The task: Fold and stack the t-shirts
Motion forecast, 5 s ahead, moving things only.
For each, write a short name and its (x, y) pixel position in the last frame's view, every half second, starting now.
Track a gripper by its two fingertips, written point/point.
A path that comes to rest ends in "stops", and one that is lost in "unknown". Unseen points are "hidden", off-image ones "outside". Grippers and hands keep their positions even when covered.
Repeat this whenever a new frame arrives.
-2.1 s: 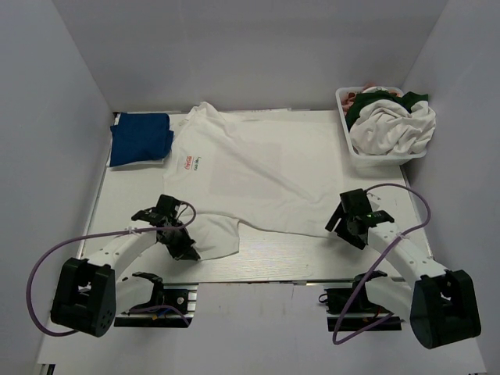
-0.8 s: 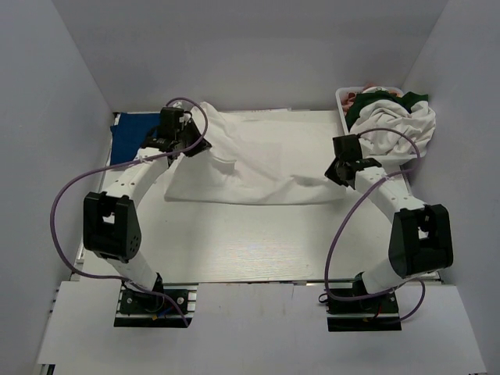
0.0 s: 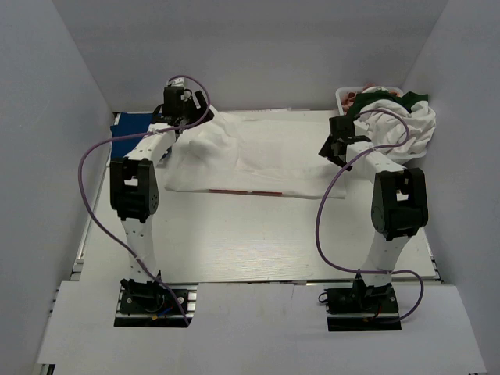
white t-shirt with red print: (256, 154) (256, 154) (256, 163) (256, 207) (256, 219) (256, 219) (256, 217) (257, 215) (261, 219) stops
robot's left gripper: (194, 122)/(212, 115) (190, 161)/(209, 151) (191, 189)/(209, 179) (180, 231)/(201, 218) (180, 149)/(201, 138) (186, 154)/(203, 151) (204, 155)/(204, 155) (216, 136)/(216, 136) (239, 201)/(246, 205) (228, 192)/(248, 200) (233, 208)/(233, 208)
robot's right gripper: (328, 156)/(344, 165) (306, 162)/(327, 170) (303, 188)/(323, 197) (314, 221)/(336, 232) (305, 166)/(328, 174) (307, 166)/(329, 172) (308, 165)/(330, 171) (309, 167)/(332, 172) (309, 173)/(331, 179) stops

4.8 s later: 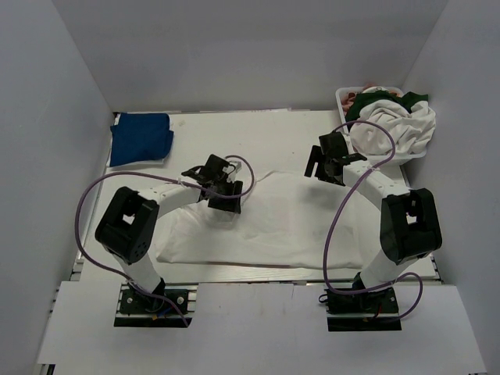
white t-shirt with red print: (262, 221) (261, 218) (260, 216) (253, 205) (252, 204) (251, 204) (250, 200) (248, 195) (248, 194) (248, 196) (250, 205)
robot's left gripper: (228, 209)/(240, 212) (230, 185)/(230, 185) (201, 145)/(215, 159) (179, 135)/(201, 142) (182, 139)/(203, 142) (201, 155)/(201, 155) (201, 136)/(201, 136) (196, 121)/(200, 124) (176, 99)/(198, 106) (208, 151)/(227, 150) (215, 186)/(235, 185)
robot's right gripper: (311, 174)/(333, 180) (311, 174)/(334, 180) (314, 177)/(336, 182) (313, 178)/(336, 183) (311, 178)/(334, 183) (311, 178)/(333, 183) (313, 178)/(335, 183) (314, 182)/(337, 186) (312, 181)/(334, 185) (302, 181)/(323, 185) (307, 195)/(328, 201)

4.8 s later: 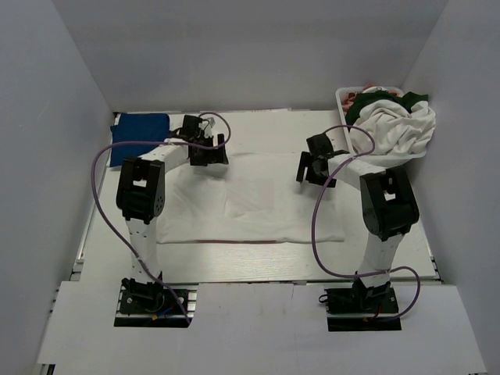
white t-shirt with red print: (248, 197) (253, 216) (256, 228) (256, 228) (257, 229) (257, 234) (257, 234) (257, 234) (257, 233) (256, 225) (254, 214)
robot's left gripper: (208, 166)/(228, 164) (221, 208)/(242, 207) (211, 168)/(234, 164) (211, 171)/(219, 169) (229, 169)/(229, 169) (251, 219)/(271, 227) (249, 217)/(270, 225) (254, 217)/(267, 222) (253, 209)/(253, 209) (228, 157)/(228, 157) (205, 118)/(221, 130)
robot's right gripper: (302, 182)/(323, 186) (309, 212)/(330, 217) (273, 158)/(293, 158) (265, 159)/(285, 157) (278, 168)/(300, 167) (302, 186)/(326, 190) (296, 187)/(320, 191) (302, 197)/(325, 201) (303, 197)/(327, 202) (302, 198)/(326, 201) (298, 191)/(321, 194)

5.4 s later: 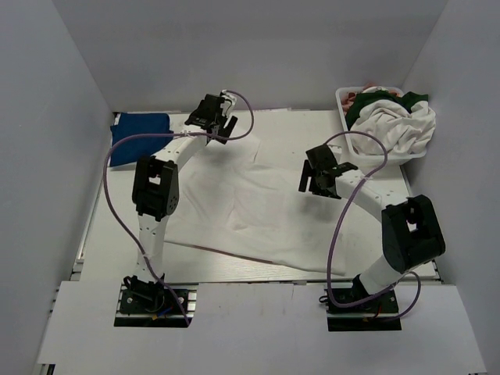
robot's left gripper: (200, 125)/(220, 135) (195, 160)/(217, 162) (181, 176)/(202, 170) (184, 135)/(205, 130) (190, 130)/(210, 127) (198, 131)/(215, 130) (208, 128)/(208, 128) (204, 126)/(204, 126) (202, 122)/(202, 122) (193, 131)/(193, 131) (188, 167)/(188, 167)
robot's right gripper: (306, 190)/(329, 194) (310, 192)/(332, 197) (304, 176)/(326, 180) (306, 147)/(327, 152) (317, 148)/(338, 155) (322, 151)/(343, 159) (319, 153)/(339, 161) (314, 152)/(332, 160) (326, 158)/(326, 158) (321, 162)/(321, 162) (331, 172)/(331, 172)

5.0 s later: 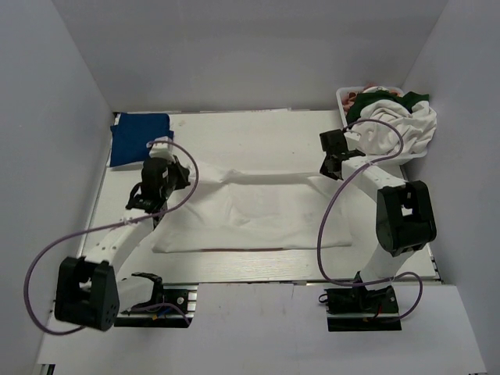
white t-shirt with red print: (253, 209) (256, 211) (258, 212) (258, 215) (256, 219) (256, 220) (258, 204) (252, 194) (245, 195) stops
robot's left gripper: (187, 170)/(187, 170) (181, 202)/(181, 202) (180, 213)/(180, 213) (180, 216)/(180, 216) (169, 236)/(187, 223) (181, 206)/(200, 193) (198, 175)/(216, 164) (243, 128)/(257, 120) (255, 128)/(268, 119) (220, 127)/(241, 120) (202, 259)/(222, 251)
robot's right gripper: (332, 173)/(332, 173) (336, 179)/(336, 179) (334, 153)/(334, 153) (340, 173)/(340, 173) (337, 198)/(355, 206) (324, 178)/(346, 188) (310, 196)/(330, 206) (249, 260)/(268, 252) (251, 281)/(265, 263) (260, 263)/(279, 248) (279, 279)/(297, 267)

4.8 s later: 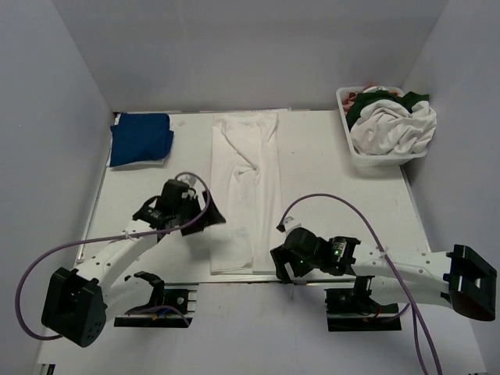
white t-shirt with red print: (245, 195) (245, 195) (245, 193) (245, 181) (245, 165) (245, 161) stops
robot's left gripper: (205, 229)/(225, 221) (212, 272)/(219, 270) (220, 271)/(220, 271) (225, 230)/(225, 230) (219, 177)/(219, 177) (221, 159)/(221, 159) (208, 171)/(229, 164) (209, 210)/(220, 206) (212, 207)/(218, 205) (206, 201)/(216, 197) (205, 203)/(215, 199)
robot's right gripper: (277, 275)/(297, 263) (276, 273)/(285, 267) (278, 269)/(278, 269) (274, 236)/(274, 236) (272, 178)/(272, 178) (270, 163)/(271, 163) (258, 162)/(280, 159) (271, 201)/(291, 202) (269, 201)/(282, 202) (276, 200)/(276, 200) (276, 199)/(276, 199)

